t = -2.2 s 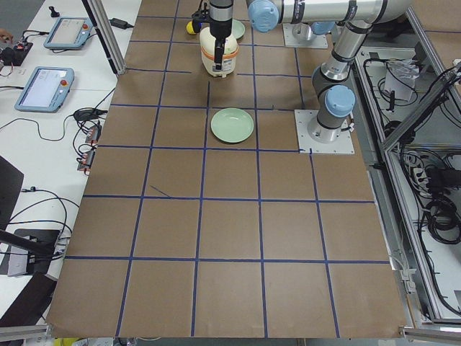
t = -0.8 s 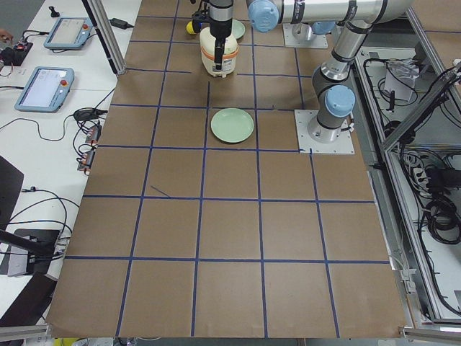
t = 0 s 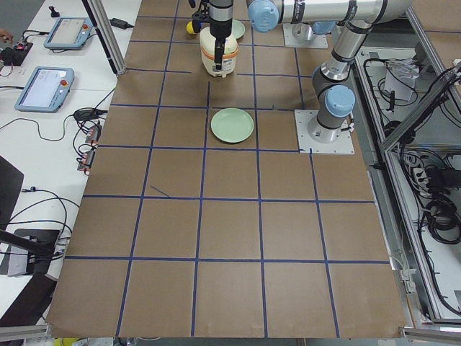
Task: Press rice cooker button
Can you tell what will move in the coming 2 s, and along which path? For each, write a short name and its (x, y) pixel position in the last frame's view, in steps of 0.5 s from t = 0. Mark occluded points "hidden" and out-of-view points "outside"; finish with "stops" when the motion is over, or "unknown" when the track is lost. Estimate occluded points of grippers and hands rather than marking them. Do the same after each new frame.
white rice cooker lid: (219, 40) (219, 37) (220, 33) (222, 30) (224, 27)

